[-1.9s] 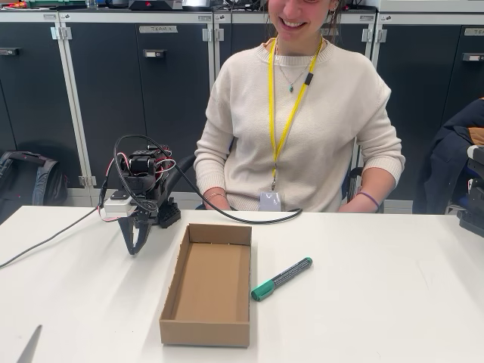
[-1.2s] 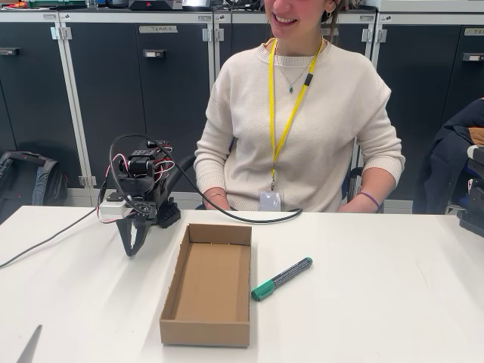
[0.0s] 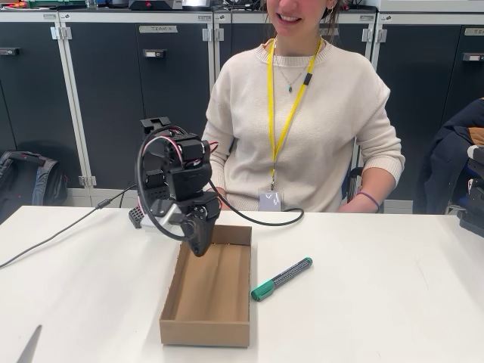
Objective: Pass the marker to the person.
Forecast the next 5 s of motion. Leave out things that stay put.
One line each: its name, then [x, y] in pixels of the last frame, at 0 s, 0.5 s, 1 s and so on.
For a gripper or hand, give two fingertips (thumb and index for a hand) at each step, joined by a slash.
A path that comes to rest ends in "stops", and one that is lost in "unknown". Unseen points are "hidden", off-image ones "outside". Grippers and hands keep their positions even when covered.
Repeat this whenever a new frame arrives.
green capped marker: [281, 279] [281, 279] [281, 279] [281, 279] [281, 279] [282, 279] [283, 280] [285, 280] [281, 263] [293, 231] [316, 192]
hand on the left: outside outside outside outside outside outside outside [307, 146]/[344, 179] [317, 155]/[359, 186] [316, 166]/[365, 192] [308, 179]/[363, 197]
hand on the right: outside outside [320, 158]/[314, 174] [362, 171]/[343, 187] [404, 184]/[373, 201] [419, 188]/[385, 206] [415, 187]/[385, 205] [324, 206]/[314, 215] outside outside outside
gripper: [199, 257]/[199, 257] [238, 256]/[238, 256] [248, 264]/[248, 264] [266, 256]/[266, 256] [259, 274]/[259, 274] [260, 285]/[266, 287] [262, 288]/[268, 291] [264, 290]/[269, 292] [265, 285]/[270, 287] [256, 233]/[262, 230] [305, 188]/[310, 182]

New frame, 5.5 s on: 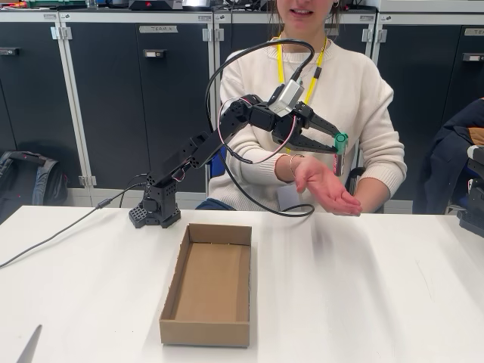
green capped marker: [340, 154] [345, 165] [350, 177] [348, 180] [333, 190] [310, 200] [311, 158] [302, 146] stops
hand on the left: [299, 191]/[360, 203] [304, 194]/[365, 201] [309, 196]/[371, 200] [303, 196]/[371, 195] [300, 196]/[363, 192] [310, 191]/[349, 173] [312, 154]/[325, 155] [304, 143]/[311, 153] stops
gripper: [337, 148]/[340, 142] [356, 170]/[358, 165] [357, 177]/[360, 172] [350, 176]/[353, 171] [337, 186]/[341, 181] [341, 191]/[346, 184] [331, 167]/[334, 163] [261, 181]/[268, 175] [179, 260]/[187, 256] [186, 256]/[194, 252] [186, 255]/[194, 252]

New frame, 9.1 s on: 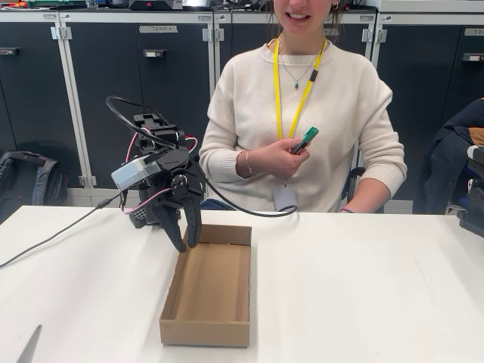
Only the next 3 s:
green capped marker: [299, 145] [300, 145] [301, 145] [301, 144] [309, 152] stops
hand on the left: [302, 141]/[309, 152] [303, 141]/[309, 152] [303, 141]/[309, 153] [303, 141]/[309, 153] [308, 150]/[313, 161] [308, 149]/[316, 153] [308, 148]/[316, 153]

